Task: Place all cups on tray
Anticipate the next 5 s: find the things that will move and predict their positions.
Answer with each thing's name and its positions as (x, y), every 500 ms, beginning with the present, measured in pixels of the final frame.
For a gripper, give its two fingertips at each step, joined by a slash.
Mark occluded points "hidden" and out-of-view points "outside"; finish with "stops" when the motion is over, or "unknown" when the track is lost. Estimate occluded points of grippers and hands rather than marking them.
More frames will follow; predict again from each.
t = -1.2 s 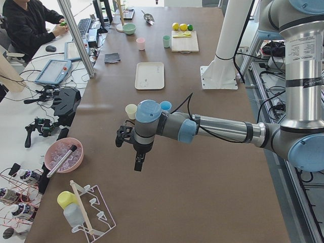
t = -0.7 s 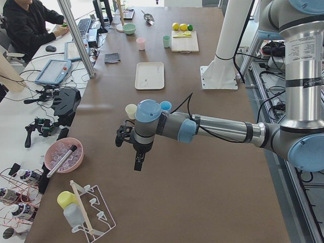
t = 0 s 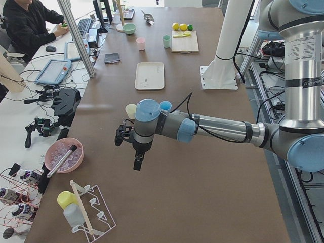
robot's left gripper: (137, 168)/(141, 152) (137, 168)/(141, 151) (137, 168)/(141, 152) (137, 169)/(142, 152) (134, 162)/(139, 146) (129, 147)/(136, 131) (127, 136)/(135, 123) (130, 127)/(135, 113) (134, 121)/(139, 108) stops
robot's right gripper: (158, 5)/(158, 2) (158, 5)/(158, 2) (158, 5)/(158, 2) (158, 5)/(159, 2) (158, 5)/(158, 1) (156, 4)/outside (155, 6)/(155, 3) (154, 9)/(154, 6) (154, 18)/(154, 15) (160, 31)/(159, 27) (165, 36)/(164, 32)

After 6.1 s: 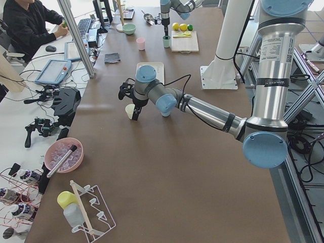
green cup: (167, 42) (164, 39) (161, 37) (158, 37) (156, 42) (154, 47) hidden hidden hidden hidden hidden
blue cup: (166, 109) (166, 109) (166, 109) (166, 109) (166, 109) (166, 109) (164, 104) (162, 97) (159, 90) (158, 83) (157, 76)
robot's left gripper: (135, 119)/(140, 106) (137, 119)/(142, 106) (145, 114)/(149, 102) (155, 112)/(159, 100) (158, 113)/(162, 102) (161, 116)/(165, 106) (162, 114)/(163, 110) (163, 106)/(163, 106) (159, 98)/(159, 97) (156, 84)/(156, 84) (156, 76)/(156, 76)
robot's right gripper: (167, 39)/(166, 37) (166, 38)/(166, 38) (162, 35)/(162, 35) (158, 33)/(158, 33) (156, 38)/(156, 38) (154, 45)/(154, 45) (154, 49)/(154, 49) (155, 54)/(155, 54) (156, 58)/(156, 58) (156, 60)/(156, 60) (151, 57)/(153, 53)

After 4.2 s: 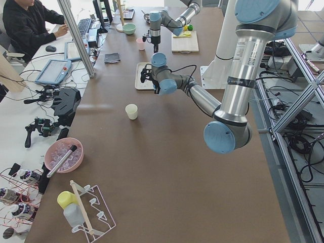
pink cup: (141, 44) (141, 44) (141, 44) (141, 44) (141, 44) (141, 44) (141, 44) (141, 44) (140, 42) (139, 39) (137, 36)
blue cup: (158, 88) (158, 81) (157, 73) (156, 73) (156, 75) (157, 76) (157, 76) (157, 76) (157, 76) hidden hidden
robot's left gripper: (158, 94)/(158, 93) (156, 80)/(156, 80) (156, 75)/(156, 75) (155, 76)/(155, 75) (156, 78)/(156, 78) (156, 80)/(156, 75) (154, 77)/(156, 68) (150, 77)/(152, 67) (145, 78)/(148, 68) (135, 82)/(140, 73) (130, 93)/(136, 84)
robot's right gripper: (156, 59)/(156, 59) (155, 60)/(156, 59) (149, 53)/(151, 49) (142, 42)/(146, 38) (139, 33)/(142, 29) (138, 30)/(141, 25) (138, 32)/(140, 27) (140, 39)/(142, 34) (143, 43)/(144, 38) (142, 41)/(142, 40) (139, 35)/(139, 34)

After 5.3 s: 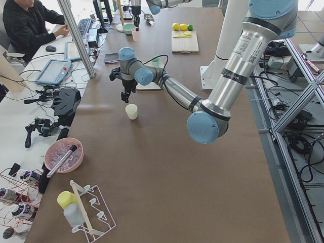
pink cup: (136, 34) (137, 38) (137, 42) (138, 46) (139, 52) (140, 59) hidden hidden hidden hidden hidden
cream cup: (132, 111) (132, 111) (132, 111) (131, 109) (129, 98) (127, 88) (130, 80) (135, 77) (143, 77) (147, 77) (147, 77)
robot's left gripper: (127, 101)/(134, 92) (125, 112)/(131, 103) (125, 119)/(131, 109) (130, 117)/(133, 111) (131, 109)/(131, 109) (126, 92)/(126, 91) (126, 85)/(127, 85) (135, 80)/(136, 80) (146, 79)/(146, 79) (147, 80)/(148, 79) (135, 79)/(138, 70)
robot's right gripper: (138, 32)/(138, 32) (135, 33)/(136, 33) (136, 36)/(136, 36) (139, 43)/(139, 43) (139, 48)/(139, 47) (141, 54)/(141, 54) (143, 60)/(143, 59) (138, 55)/(141, 52) (131, 44)/(135, 40) (130, 38)/(134, 35) (131, 29)/(134, 26)

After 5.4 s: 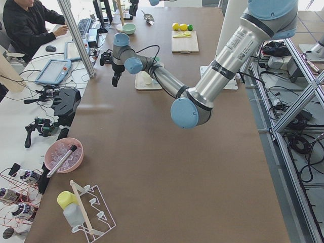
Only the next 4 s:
robot's left gripper: (117, 85)/(121, 76) (113, 101)/(119, 90) (113, 125)/(120, 113) (114, 152)/(123, 137) (124, 176)/(132, 157) (130, 181)/(136, 162) (130, 180)/(136, 161) stops
robot's right gripper: (131, 21)/(134, 18) (136, 19)/(139, 16) (147, 12)/(148, 8) (157, 4)/(158, 0) (162, 1)/outside stops

